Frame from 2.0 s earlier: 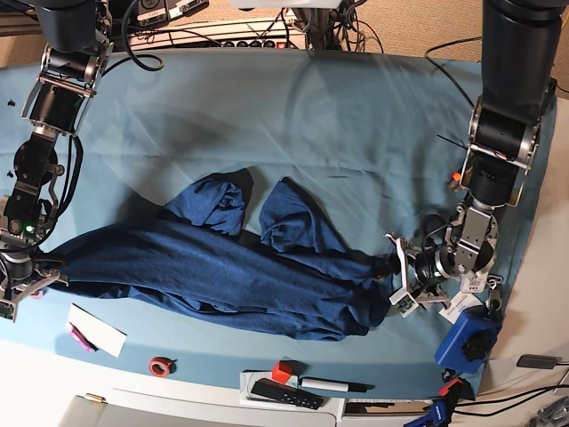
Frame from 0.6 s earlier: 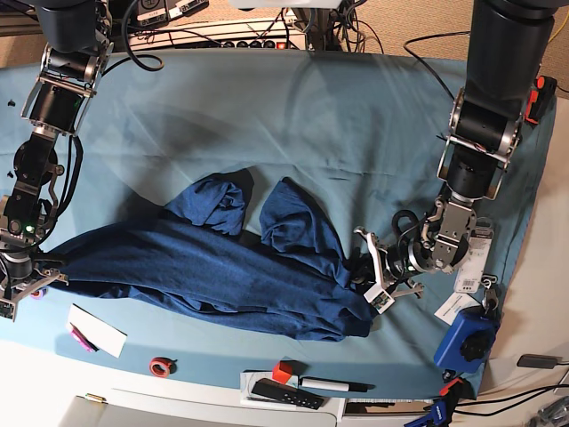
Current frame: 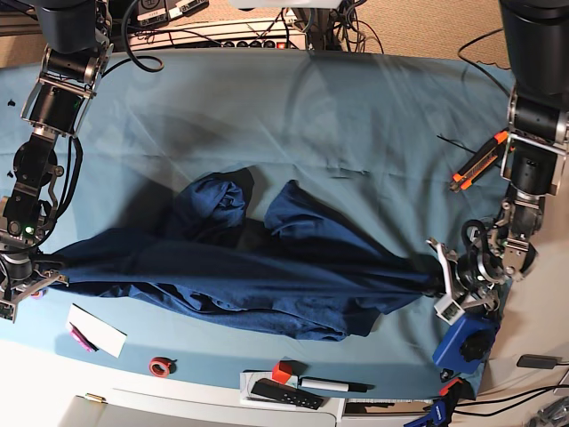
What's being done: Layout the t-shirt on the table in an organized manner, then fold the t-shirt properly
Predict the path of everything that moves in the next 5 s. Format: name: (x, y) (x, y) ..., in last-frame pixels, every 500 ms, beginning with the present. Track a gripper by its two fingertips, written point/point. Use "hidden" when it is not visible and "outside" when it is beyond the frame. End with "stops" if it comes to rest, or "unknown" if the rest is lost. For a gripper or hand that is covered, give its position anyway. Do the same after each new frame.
dark blue t-shirt: (242, 271) (235, 271) (237, 290) (240, 312) (237, 348) (236, 365) (236, 369) (240, 364) (234, 357) (237, 344) (244, 335)
robot's left gripper: (427, 299)/(426, 298) (401, 337)/(400, 335) (388, 388)/(386, 385) outside outside outside outside outside outside outside (512, 425)/(510, 423)
robot's right gripper: (23, 288)/(21, 287) (23, 309)/(21, 308) (20, 311)/(17, 311) outside outside outside outside outside outside outside outside

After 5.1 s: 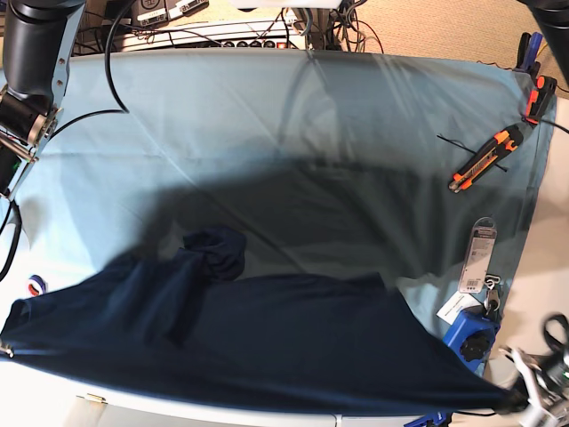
dark blue t-shirt: (245, 334) (249, 342) (187, 302) (116, 244) (125, 236) (129, 234) (134, 236) (140, 238) (142, 241) stops
robot's left gripper: (506, 418)/(504, 417) outside outside outside (422, 296)/(422, 296) (227, 230)/(221, 218) (160, 224)/(157, 202) (157, 197)/(151, 174) (153, 210)/(146, 188) (178, 209)/(171, 188) (203, 246)/(192, 220)
robot's right gripper: outside outside outside outside outside outside outside (21, 218)/(19, 217) (51, 243)/(49, 243) (50, 257)/(47, 257) (73, 248)/(71, 248)

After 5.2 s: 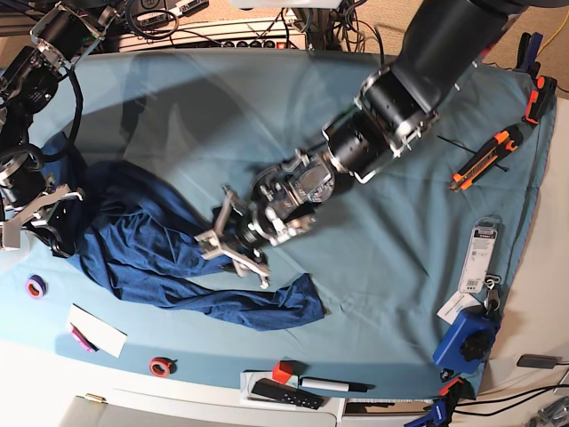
dark blue t-shirt: (146, 245) (147, 245) (158, 246) (194, 246) (225, 246) (231, 247) stops
robot's left gripper: (224, 271)/(213, 246) (225, 243)/(223, 239) (253, 256)/(252, 255) (345, 273)/(344, 272) (414, 293)/(402, 275) (375, 322)/(357, 298) (278, 259)/(263, 232) (253, 232)/(238, 205) (279, 227)/(278, 224) (356, 254)/(354, 251) (390, 261)/(380, 244)

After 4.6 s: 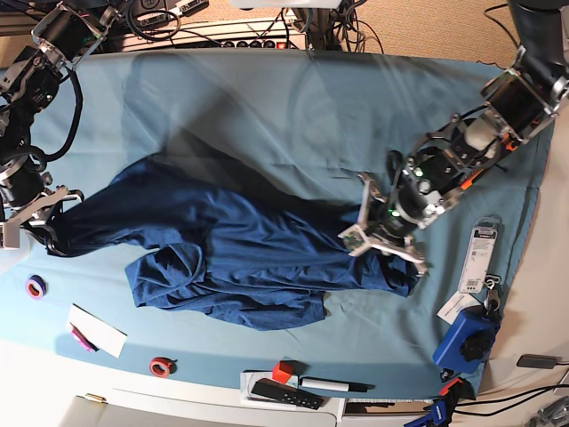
dark blue t-shirt: (231, 248) (234, 248) (240, 248) (239, 248) (238, 248) (236, 248) (242, 262) (252, 285) (262, 308) (281, 335) (283, 361)
robot's left gripper: (370, 258)/(367, 253) (388, 261)/(379, 244) (476, 315)/(469, 309) (389, 285)/(375, 260) (396, 257)/(383, 235) (387, 241)/(375, 219) (381, 241)/(380, 239) (431, 349)/(428, 347) (446, 406)/(444, 405) outside outside
robot's right gripper: (71, 244)/(69, 245) (71, 244)/(69, 245) (71, 245)/(69, 245) (71, 245)/(69, 245) (71, 245)/(69, 245) (71, 245)/(69, 245) (71, 246)/(68, 247) (30, 284)/(27, 283) (20, 320)/(18, 320) (92, 409)/(90, 409) outside

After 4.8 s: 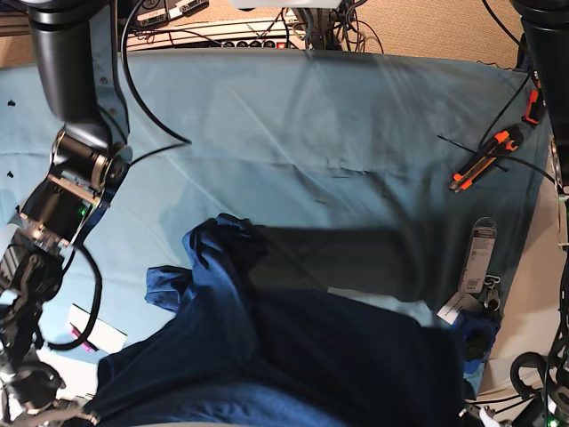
dark blue t-shirt: (286, 354) (278, 371) (289, 366) (294, 345) (301, 323) (309, 298) (304, 264) (300, 251) (295, 269) (289, 285) (283, 292)
robot's left gripper: outside outside outside outside (527, 421)/(525, 420) (560, 382)/(557, 380) outside outside outside outside outside
robot's right gripper: outside outside outside (44, 399)/(41, 399) (74, 362)/(72, 362) (19, 287)/(16, 288) outside outside outside outside outside

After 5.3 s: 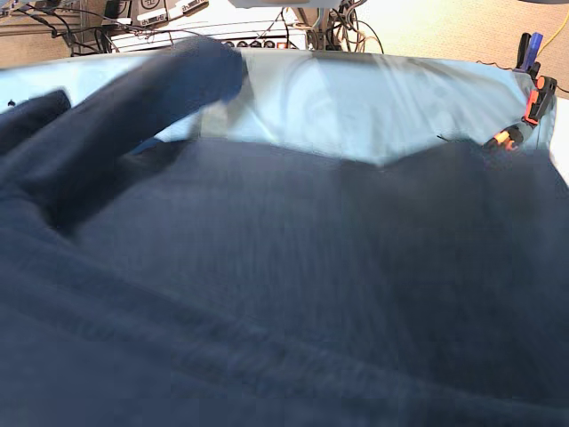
dark blue t-shirt: (280, 289) (284, 268) (278, 276) (286, 257) (227, 211) (123, 163) (114, 147) (123, 143) stops
robot's left gripper: outside outside outside outside outside outside outside (363, 233)/(349, 217) (270, 207)/(254, 189) (234, 199)/(219, 181) (227, 189)/(224, 186)

